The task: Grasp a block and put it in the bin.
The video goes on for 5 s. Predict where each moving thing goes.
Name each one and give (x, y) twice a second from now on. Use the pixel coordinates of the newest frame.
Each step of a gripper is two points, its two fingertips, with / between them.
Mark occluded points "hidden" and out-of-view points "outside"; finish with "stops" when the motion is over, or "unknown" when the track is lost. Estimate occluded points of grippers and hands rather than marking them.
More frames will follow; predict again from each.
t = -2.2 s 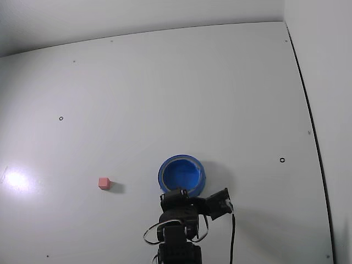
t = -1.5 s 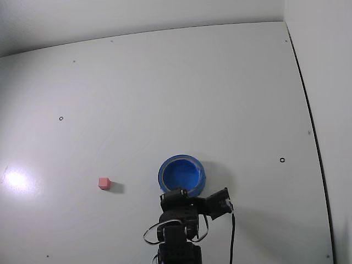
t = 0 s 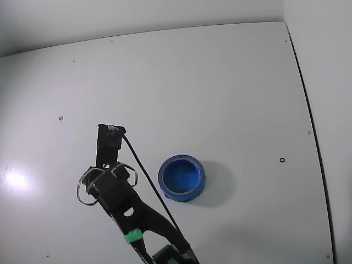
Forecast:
gripper: (99, 177)/(120, 187) (99, 178)/(119, 186) (101, 180)/(120, 188) (102, 181)/(121, 189) (103, 182)/(121, 190) (103, 182)/(121, 190) (103, 182)/(109, 184) (140, 143)/(145, 148) (180, 158)/(184, 164) (177, 165)/(182, 171) (168, 166)/(175, 174)

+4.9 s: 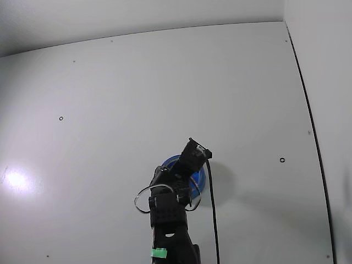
gripper: (169, 166)/(178, 177) (162, 145)/(162, 145) (179, 145)/(179, 145) (174, 182)/(174, 182) (166, 195)/(166, 195) stops

